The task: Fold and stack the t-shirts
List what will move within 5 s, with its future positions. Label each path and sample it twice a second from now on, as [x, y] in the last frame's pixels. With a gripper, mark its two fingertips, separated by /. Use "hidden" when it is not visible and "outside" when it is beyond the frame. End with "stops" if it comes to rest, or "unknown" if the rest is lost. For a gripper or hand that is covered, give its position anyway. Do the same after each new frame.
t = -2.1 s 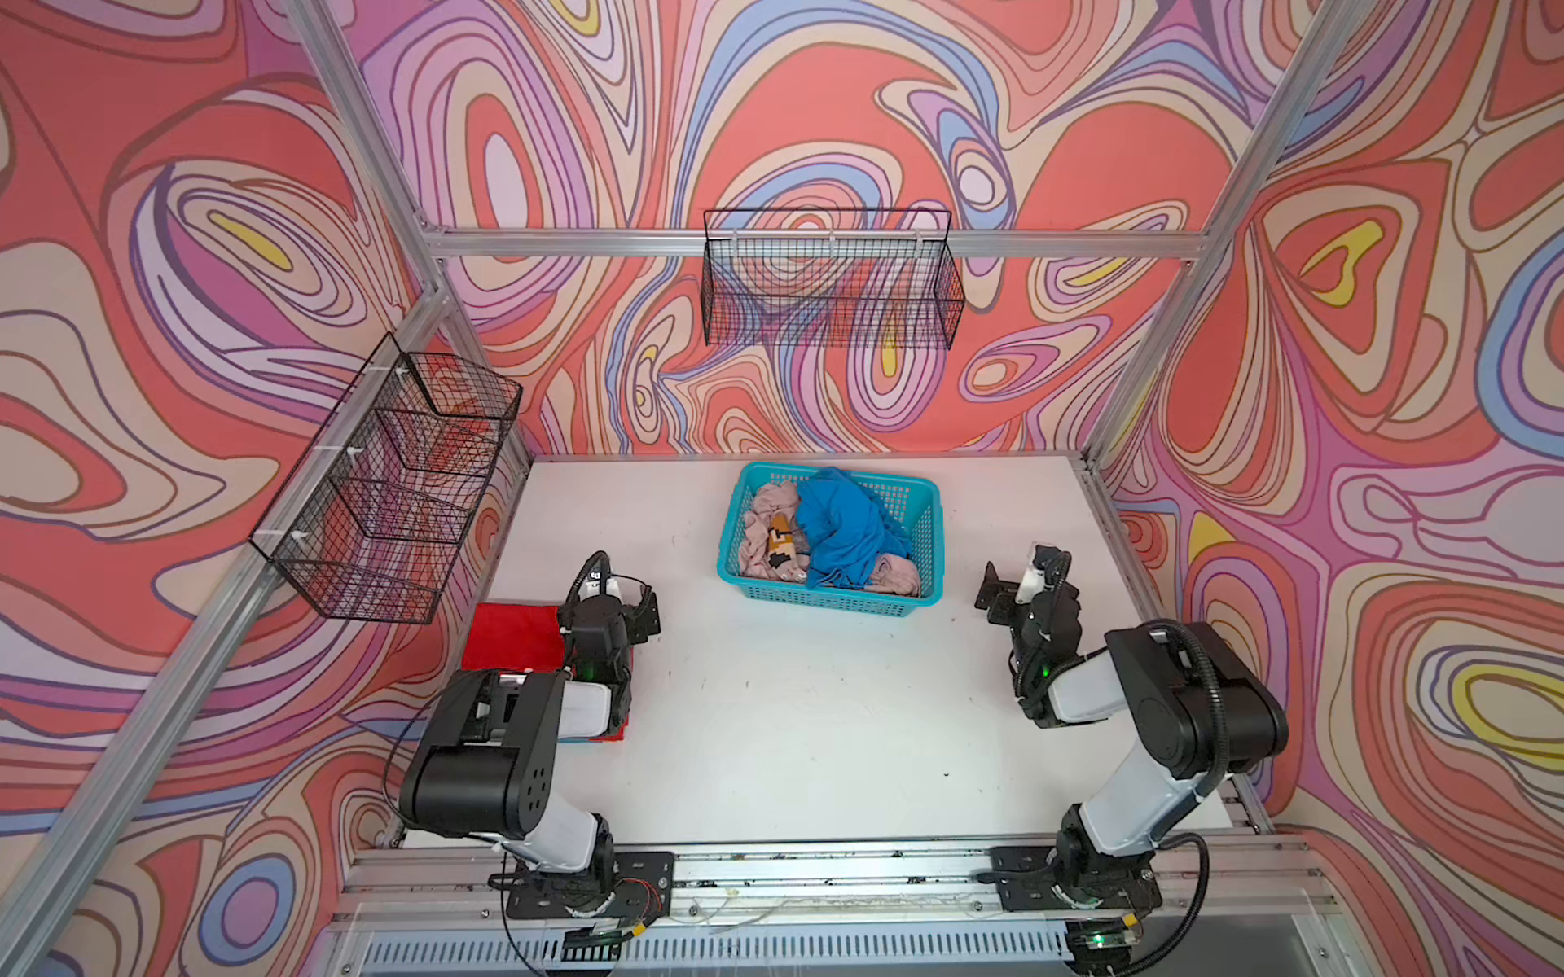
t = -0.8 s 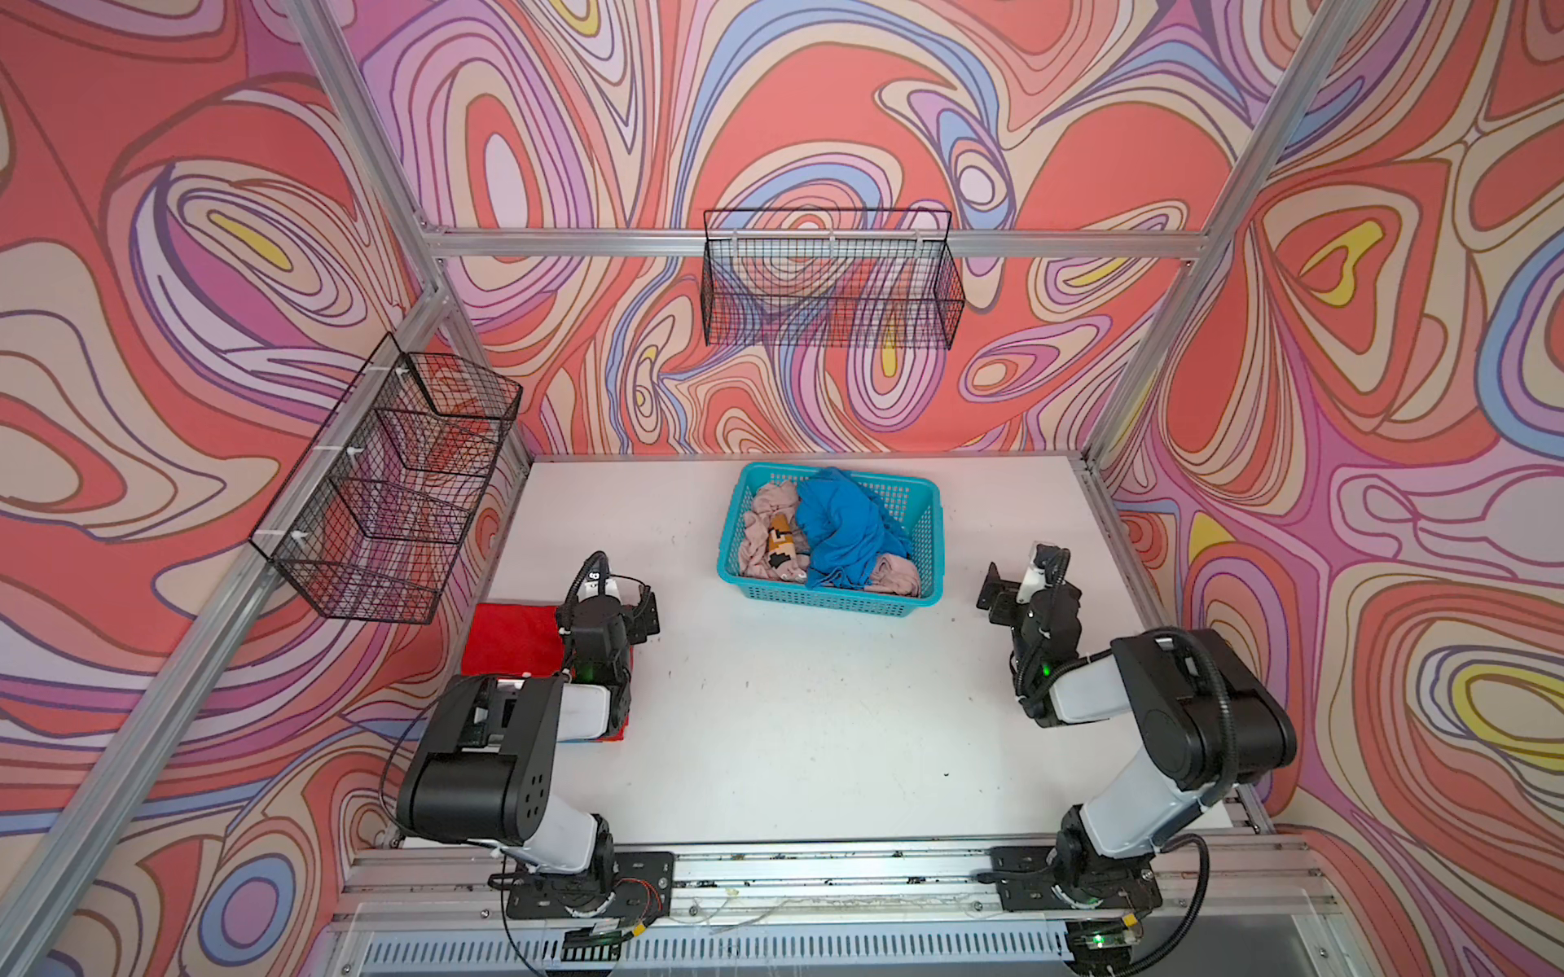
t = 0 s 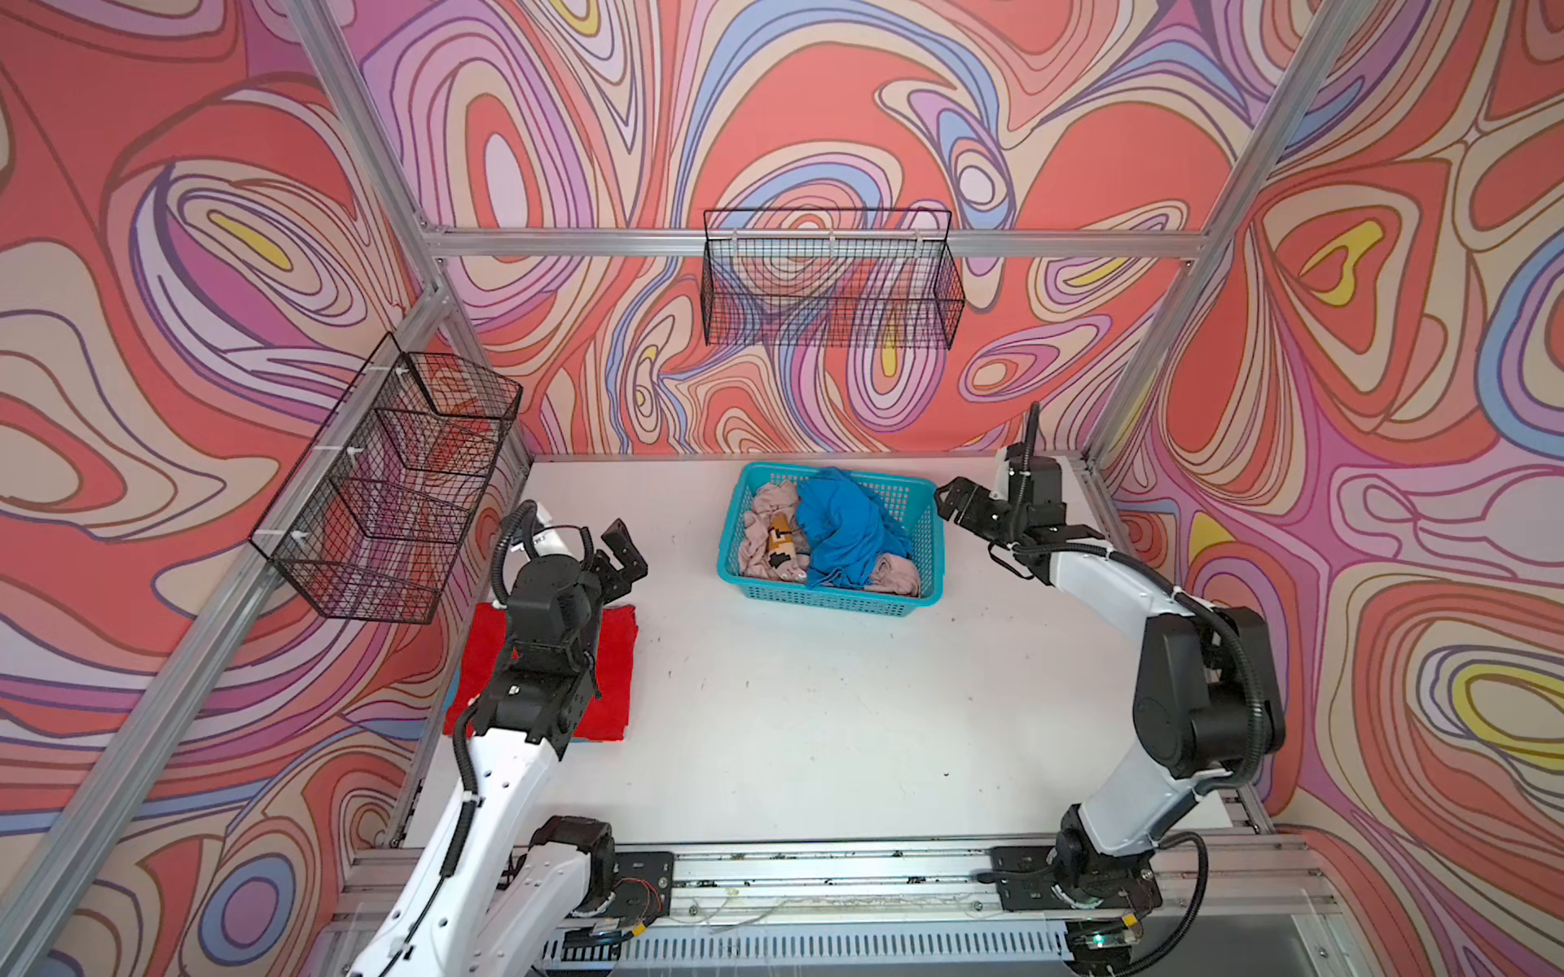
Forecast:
teal plastic basket: [831, 537] [831, 537] [842, 539] [922, 555] [1030, 573] [1055, 548] [1069, 507] [1055, 491] stops
blue t-shirt: [848, 528] [848, 528] [858, 531] [939, 550] [1050, 573] [1071, 549] [1079, 504] [1063, 491] stops
pink printed t-shirt: [799, 542] [799, 542] [809, 541] [891, 548] [1007, 556] [1036, 530] [1052, 490] [1034, 477] stops
robot's left gripper: [559, 554]/[621, 523] [563, 578]/[624, 548] [574, 576]/[633, 550] [587, 575]/[645, 551] [619, 578]/[677, 561] [647, 600]/[702, 587] [661, 603]/[714, 591] [666, 606]/[718, 595] [664, 604]/[723, 595] [642, 615]/[705, 603] [643, 616]/[706, 604]
robot's right gripper: [936, 493]/[975, 514] [918, 535]/[938, 544] [925, 543]/[930, 546] [1008, 592]/[1012, 595] [1106, 648]/[1108, 653] [1110, 622]/[1110, 627] [1110, 566]/[1110, 570] [1094, 538]/[1096, 558] [1118, 474]/[1132, 530] [1064, 492]/[1090, 535] [1071, 493]/[1077, 501]

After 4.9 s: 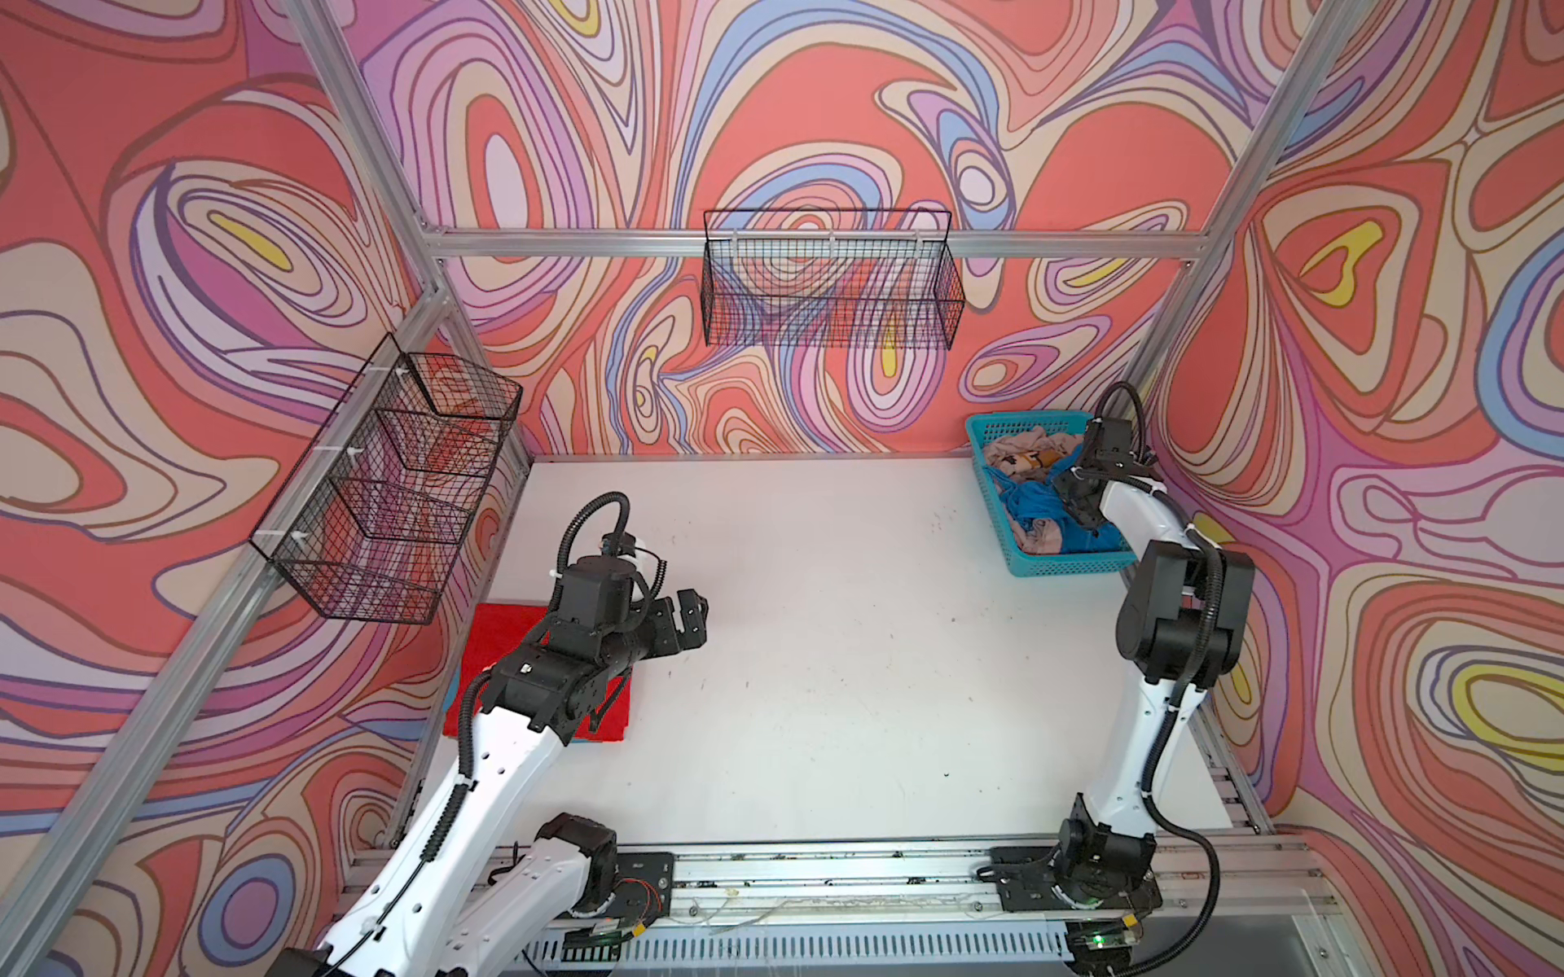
blue t-shirt: [1058, 501] [1058, 499] [1068, 480] [1030, 416] [886, 436] [856, 680] [907, 684] stops
robot's left gripper: [643, 615]/[706, 604] [645, 616]/[707, 604] [649, 616]/[711, 606] [649, 615]/[711, 606] [611, 609]/[678, 595] [580, 621]/[650, 599] [582, 622]/[652, 602] stops
robot's right gripper: [1071, 491]/[1083, 506] [1066, 495]/[1066, 495] [1109, 437]/[1109, 437] [1065, 328]/[1065, 328] [952, 329]/[952, 329] [932, 652]/[934, 654] [976, 567]/[1016, 593] [865, 583]/[908, 586] [861, 626]/[886, 615] [873, 628]/[890, 620] [875, 642]/[895, 631]

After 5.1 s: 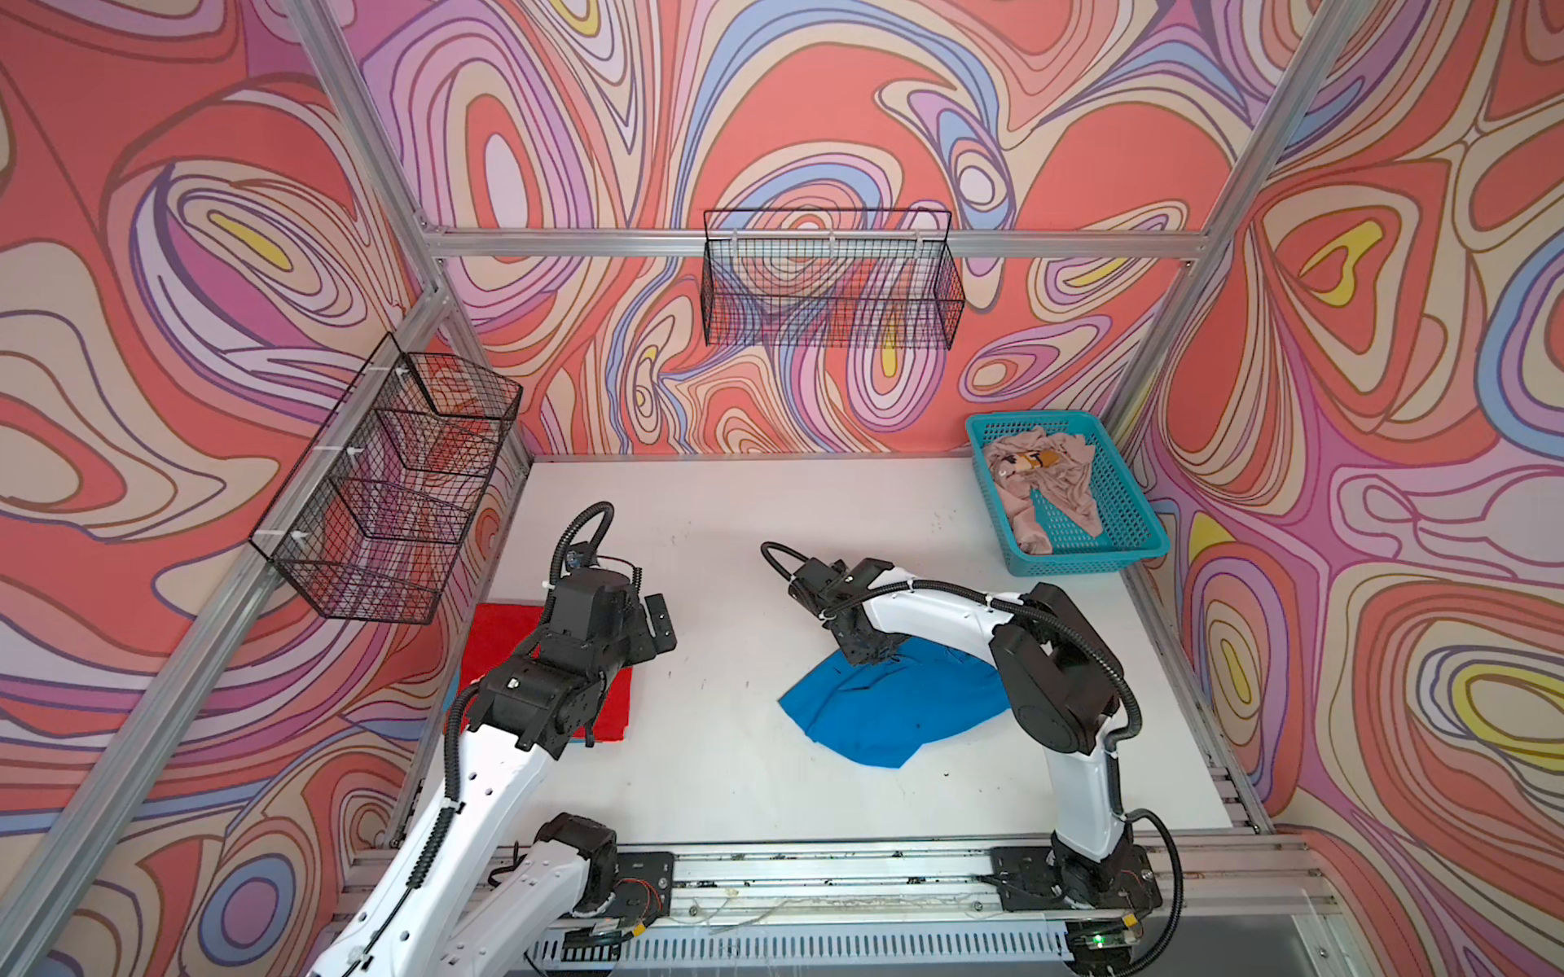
blue t-shirt: [909, 686] [909, 686] [909, 686] [909, 682] [905, 683] [899, 684] [899, 682] [898, 666] [905, 630] [924, 581] [916, 623]
robot's left gripper: [592, 627]/[661, 607] [592, 627]/[661, 607] [592, 627]/[661, 607] [595, 627]/[663, 608] [601, 628]/[669, 610] [602, 628]/[669, 611] [603, 629]/[671, 611] [639, 631]/[702, 620] [701, 643]/[761, 655] [758, 629]/[815, 655] [816, 578]/[866, 613]
robot's right gripper: [872, 642]/[892, 630] [862, 640]/[882, 627] [880, 638]/[886, 634] [885, 618]/[885, 618] [887, 622]/[891, 619] [873, 631]/[890, 622] [883, 622]/[883, 622] [891, 538]/[891, 538] [957, 434]/[957, 434] [1030, 382]/[1030, 382] [956, 427]/[956, 427]

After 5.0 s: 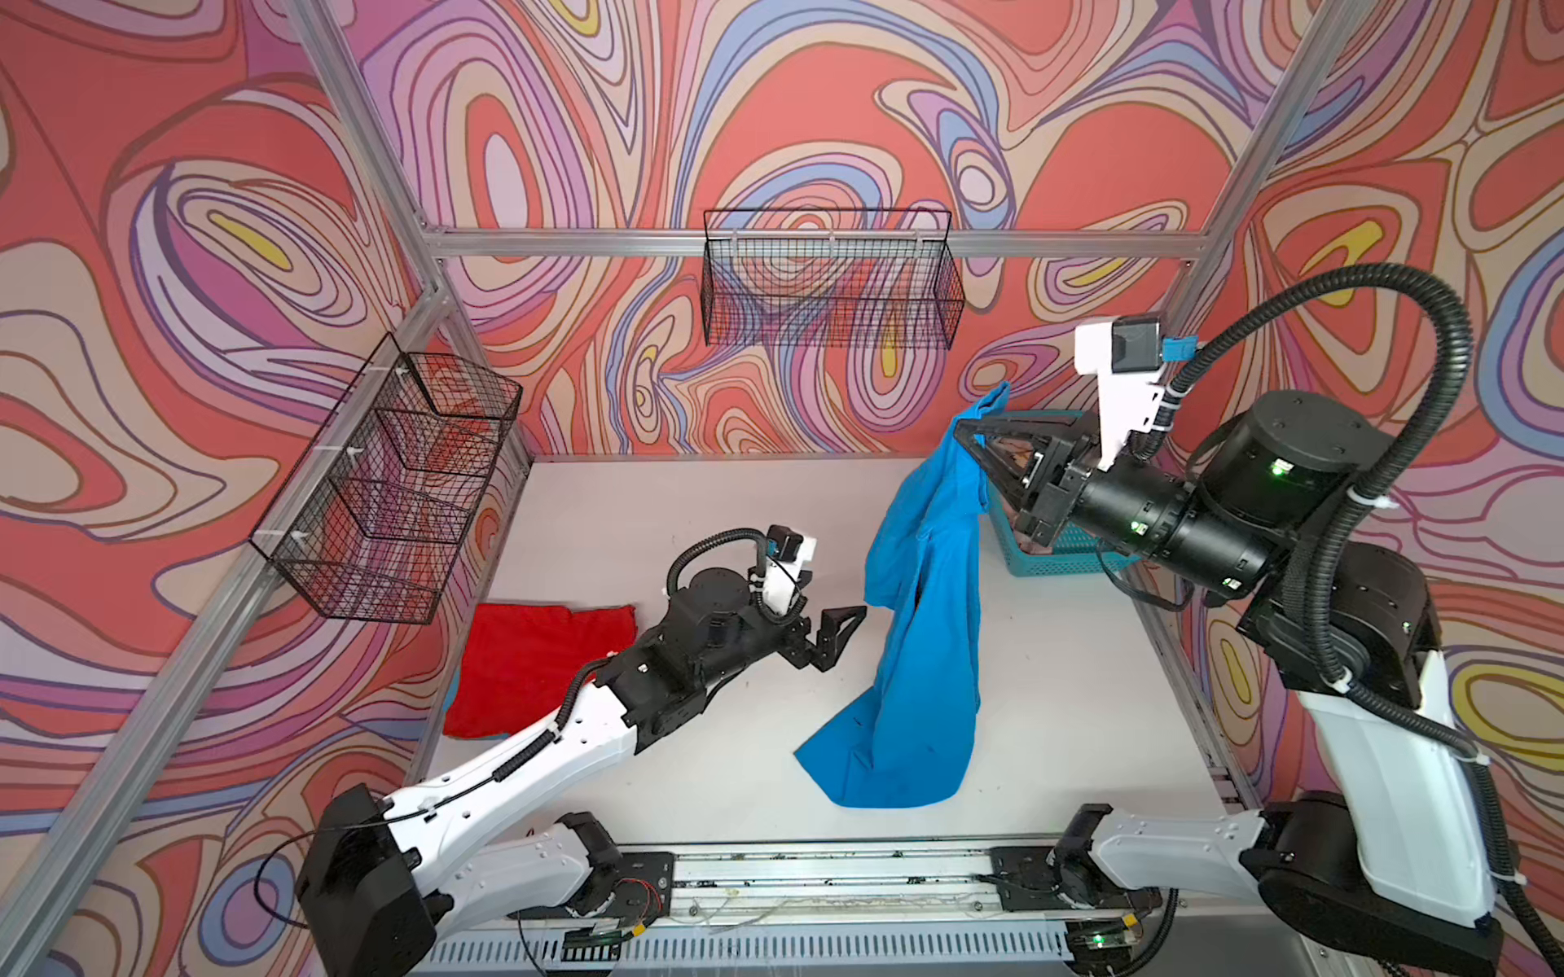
blue t-shirt: [916, 623] [907, 625] [864, 616] [809, 554] [775, 501] [801, 613] [826, 651] stops
robot's left gripper: [816, 578]/[866, 613] [849, 576]/[874, 600] [787, 549]/[789, 551] [679, 469]/[681, 471] [655, 434]/[658, 435] [824, 675]/[826, 676] [844, 633]/[900, 677] [811, 556]/[869, 568] [785, 559]/[833, 559] [796, 561]/[824, 557] [811, 551]/[827, 548]
robot's right gripper: [956, 427]/[956, 427] [943, 441]/[943, 441] [974, 435]/[974, 435] [914, 383]/[914, 383] [891, 333]/[891, 333] [944, 515]/[944, 515] [984, 551]/[984, 551] [992, 622]/[992, 622] [992, 640]/[992, 640] stops

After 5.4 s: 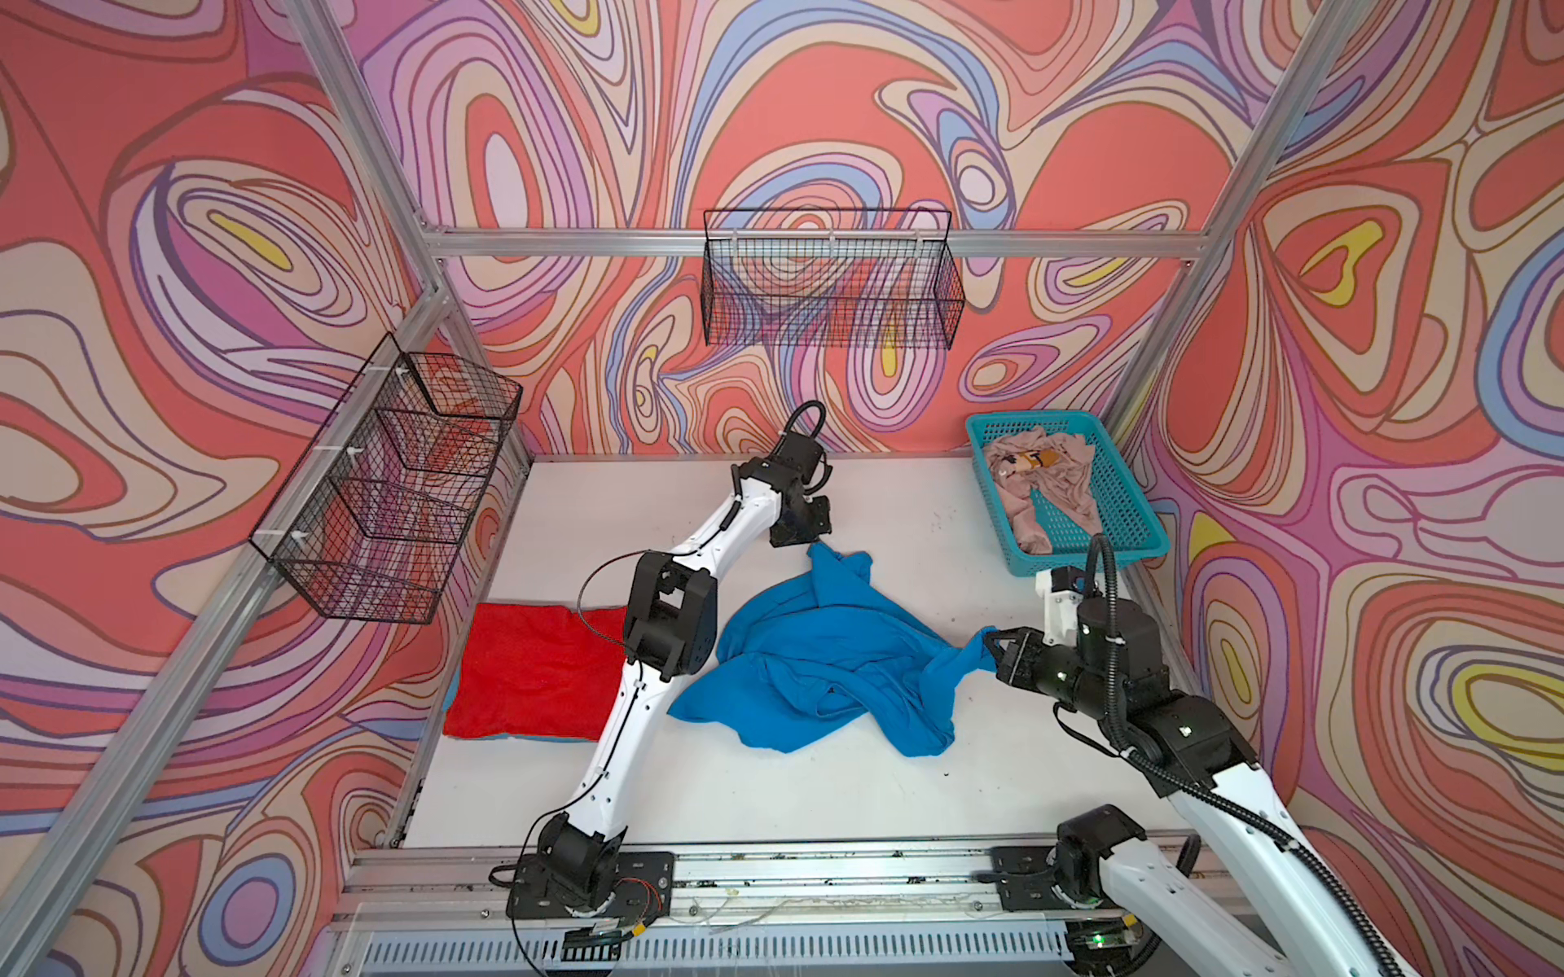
blue t-shirt: [831, 659] [831, 567] [838, 510] [831, 597] [816, 713] [819, 665] [812, 652] stops
robot's left gripper: [817, 537]/[819, 537] [705, 399]/[707, 399] [536, 371]/[538, 370] [497, 403]/[498, 403] [668, 531]/[669, 531] [687, 540]/[688, 540] [686, 501]/[687, 502] [654, 491]/[706, 491] [683, 564]/[736, 555] [683, 596]/[734, 582] [683, 596]/[733, 580]
robot's right gripper: [986, 637]/[986, 637] [1005, 534]/[1005, 534] [1140, 380]/[1140, 380] [1276, 378]/[1276, 378] [990, 481]/[990, 481] [967, 506]/[967, 506] [943, 483]/[943, 483] [927, 440]/[958, 447] [863, 494]/[890, 492] [882, 513]/[901, 509] [882, 508]/[898, 505]

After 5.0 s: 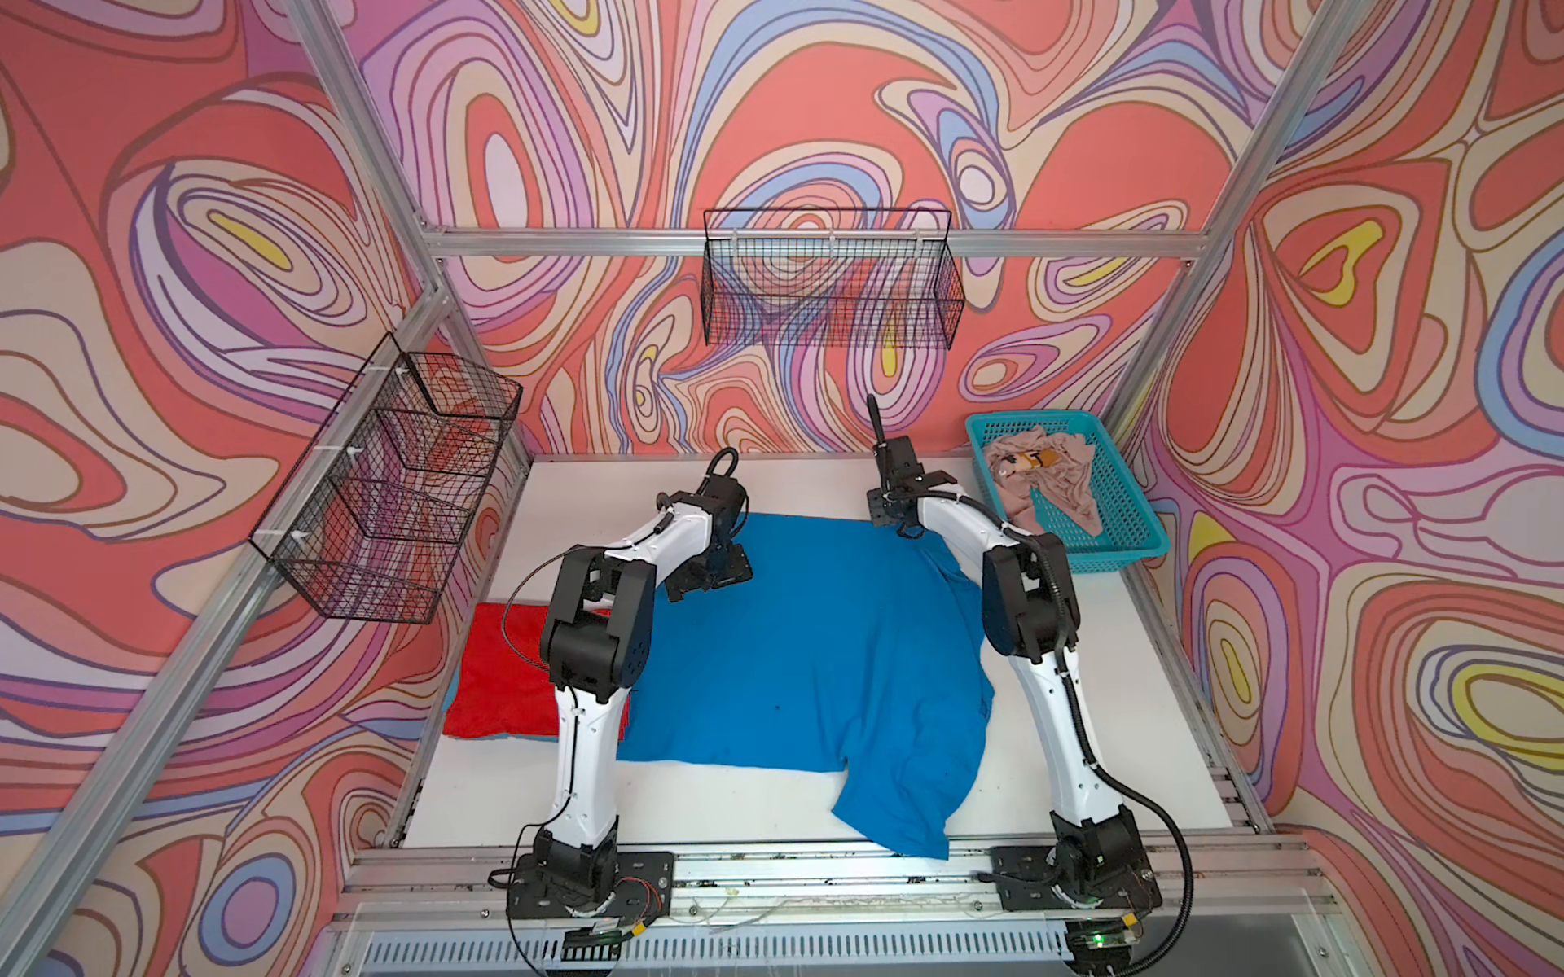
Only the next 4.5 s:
robot's right gripper: [882, 508]/[898, 505] [883, 502]/[889, 501] [890, 498]/[890, 498] [937, 468]/[937, 468] [951, 461]/[967, 460] [905, 477]/[932, 481] [948, 574]/[971, 584] [949, 596]/[969, 605] [956, 564]/[978, 571] [965, 609]/[988, 619]

